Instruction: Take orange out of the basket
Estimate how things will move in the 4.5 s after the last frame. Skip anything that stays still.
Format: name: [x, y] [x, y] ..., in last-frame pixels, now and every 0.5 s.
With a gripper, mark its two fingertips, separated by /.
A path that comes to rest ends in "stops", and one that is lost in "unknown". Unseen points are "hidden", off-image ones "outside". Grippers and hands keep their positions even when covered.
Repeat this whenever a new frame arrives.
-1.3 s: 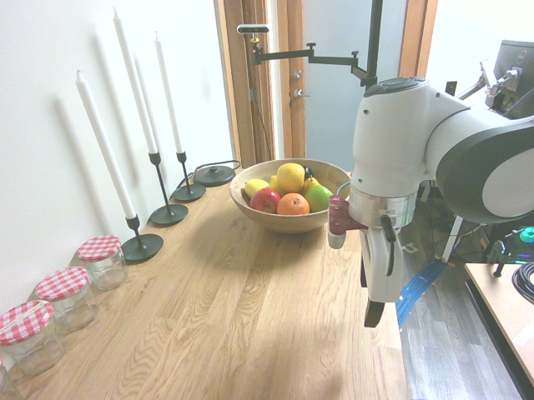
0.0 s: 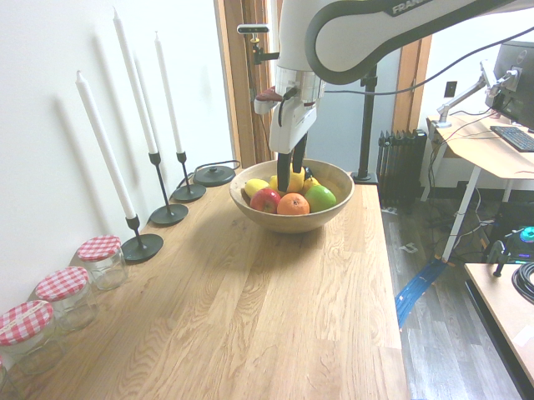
orange: [293, 208] [293, 208] [302, 207] [306, 206] [299, 181] [284, 174] [270, 226] [263, 264] [262, 280] [261, 292]
gripper: [295, 170]/[283, 186] [301, 188]/[289, 203] [305, 199]/[293, 213] [305, 201]/[293, 214] [296, 180]/[286, 189] [278, 149]/[268, 159] [262, 222]/[252, 243] [253, 259]/[244, 283] [255, 271]/[246, 295] [256, 279]/[247, 303]

